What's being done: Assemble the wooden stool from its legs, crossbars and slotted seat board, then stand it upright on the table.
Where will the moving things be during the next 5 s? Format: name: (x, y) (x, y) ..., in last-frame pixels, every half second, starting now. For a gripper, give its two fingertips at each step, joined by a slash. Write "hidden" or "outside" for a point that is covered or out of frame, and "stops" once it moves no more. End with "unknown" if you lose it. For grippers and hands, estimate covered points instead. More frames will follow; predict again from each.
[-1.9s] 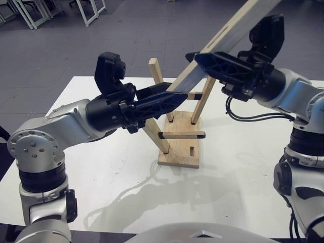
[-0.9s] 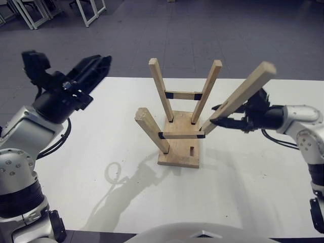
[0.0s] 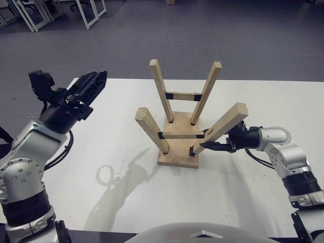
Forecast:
wooden stool leg: (221, 128) (215, 127) (213, 130) (212, 129) (211, 129) (210, 131) (200, 125) (201, 124) (205, 126) (206, 128) (210, 127)
wooden stool assembly: (178, 120) (176, 119) (176, 120) (176, 119) (176, 120) (176, 120) (172, 117) (174, 115) (177, 115) (179, 116) (182, 116)
left gripper: (107, 71)/(97, 72) (119, 77)/(109, 77) (141, 70)/(125, 63) (181, 81)/(161, 67) (200, 121)/(184, 108) (192, 130)/(179, 113) (187, 119)/(172, 103) (130, 82)/(106, 76) (107, 79)/(81, 78) (129, 107)/(108, 106) (158, 148)/(141, 141)
right gripper: (199, 144)/(202, 131) (196, 143)/(199, 130) (193, 146)/(198, 134) (193, 145)/(198, 133) (192, 145)/(197, 133) (191, 147)/(195, 134) (186, 142)/(190, 130) (188, 141)/(192, 128) (193, 145)/(197, 130) (197, 150)/(201, 132) (219, 106)/(230, 93)

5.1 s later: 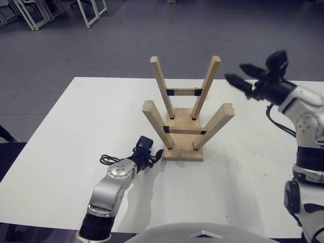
wooden stool leg: (215, 126) (220, 123) (208, 130) (195, 137) (221, 128) (222, 129) (222, 128) (221, 127) (224, 123) (225, 121) (227, 119)
left gripper: (163, 149)/(146, 143) (164, 148)/(147, 142) (150, 147)/(133, 143) (137, 145)/(119, 143) (138, 139)/(120, 137) (139, 139)/(121, 137) (138, 130)/(123, 122) (137, 120)/(124, 108) (139, 131)/(132, 115) (152, 130)/(145, 113) (157, 123)/(151, 114)
right gripper: (225, 75)/(239, 66) (204, 91)/(213, 77) (200, 116)/(208, 100) (196, 141)/(202, 123) (199, 166)/(199, 138) (246, 0)/(263, 0) (249, 38)/(258, 32) (252, 75)/(254, 64) (241, 113)/(242, 96) (228, 127)/(225, 110) (226, 119)/(226, 111)

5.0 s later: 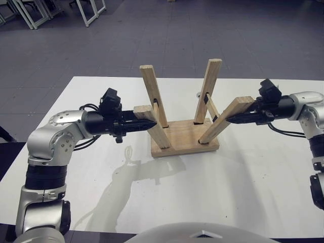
wooden stool leg: (227, 119) (226, 108) (214, 104) (212, 104) (212, 104) (213, 103) (223, 77) (197, 93) (195, 93) (192, 93) (192, 93)
wooden stool assembly: (187, 114) (187, 127) (187, 127) (187, 127) (187, 128) (187, 127) (187, 83) (173, 72) (171, 73) stops
left gripper: (157, 123)/(151, 114) (158, 102)/(154, 100) (139, 91)/(136, 83) (139, 143)/(133, 131) (155, 161)/(148, 146) (157, 160)/(153, 151) (138, 82)/(136, 87) (130, 46)/(132, 53) (129, 28)/(120, 33) (128, 11)/(108, 12) (122, 0)/(94, 0)
right gripper: (226, 119)/(226, 111) (224, 100)/(227, 99) (223, 99)/(222, 95) (240, 133)/(240, 124) (227, 151)/(230, 133) (220, 150)/(225, 137) (238, 73)/(240, 77) (209, 46)/(210, 52) (196, 41)/(207, 43) (184, 37)/(205, 34) (184, 23)/(212, 20)

